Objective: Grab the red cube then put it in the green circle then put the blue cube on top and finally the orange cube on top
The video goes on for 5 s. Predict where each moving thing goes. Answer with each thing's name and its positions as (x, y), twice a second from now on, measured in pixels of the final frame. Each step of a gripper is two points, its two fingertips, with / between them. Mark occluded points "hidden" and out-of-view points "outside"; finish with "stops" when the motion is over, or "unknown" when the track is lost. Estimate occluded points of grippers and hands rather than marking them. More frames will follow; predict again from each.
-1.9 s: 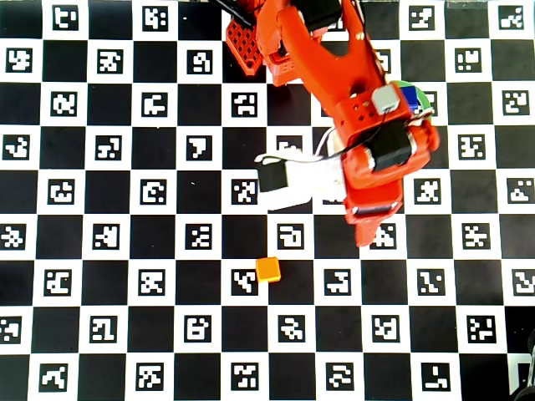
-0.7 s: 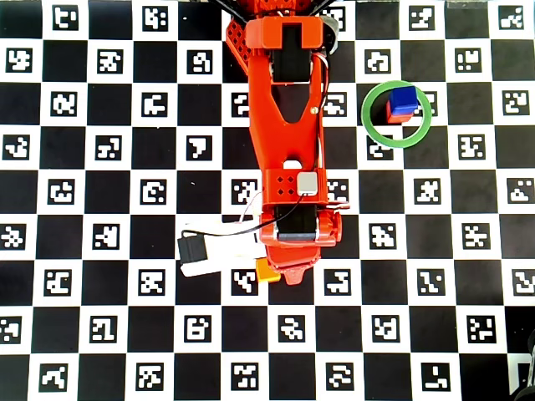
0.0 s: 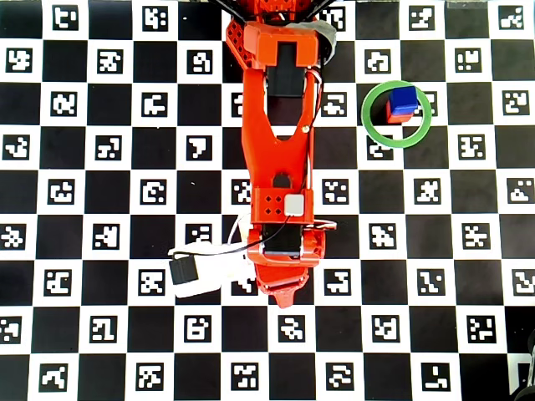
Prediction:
orange cube: hidden hidden hidden hidden hidden hidden hidden hidden (341, 190) (355, 172) (386, 131)
red robot gripper: (284, 306)/(279, 263) (275, 307)/(270, 263) (273, 305)/(269, 262) (271, 282)/(268, 261) (271, 280)/(268, 261) (276, 271)/(275, 252) (295, 259)/(293, 239) (317, 246)/(315, 225) (336, 218)/(335, 196) (357, 190)/(357, 166) (391, 150)/(390, 125)

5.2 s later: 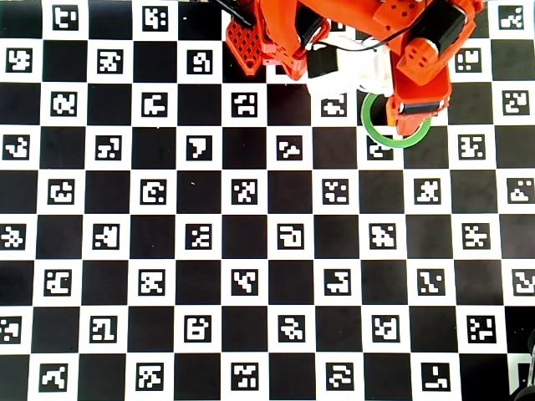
orange cube: (400, 113) (410, 107) (419, 101) (420, 94) (413, 95) (410, 95) (409, 95) stops
red robot gripper: (405, 133)/(405, 107) (414, 126)/(415, 100) (422, 120)/(424, 94) (425, 113)/(425, 87) (418, 113)/(418, 88) (415, 114)/(415, 88) (413, 114)/(414, 88) (412, 114)/(413, 88) (412, 119)/(413, 85) (415, 140)/(412, 85) (414, 144)/(413, 87)

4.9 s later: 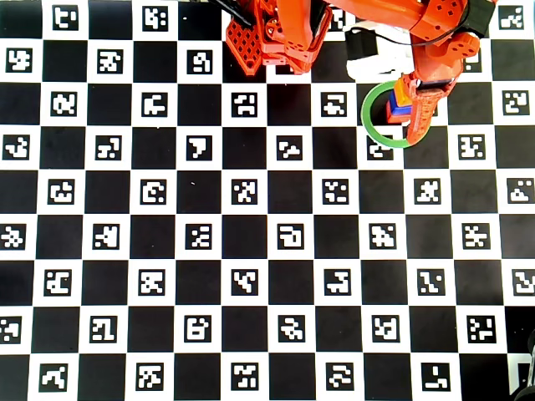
red robot gripper: (411, 143)/(410, 86) (426, 147)/(421, 90) (432, 154)/(425, 100) (405, 174)/(400, 131) (367, 184)/(363, 153) (323, 189)/(319, 167) (279, 194)/(275, 182) (257, 198)/(252, 192) (251, 202)/(244, 198) (250, 203)/(243, 201) (265, 184)/(260, 183)

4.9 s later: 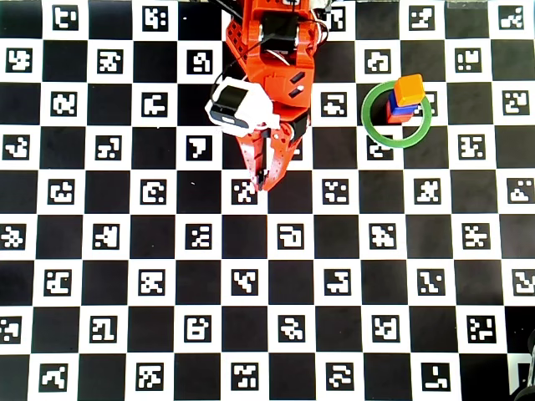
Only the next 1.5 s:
red robot gripper: (264, 190)/(258, 188) (271, 166)/(265, 164) (277, 156)/(271, 155) (278, 155)/(273, 155)

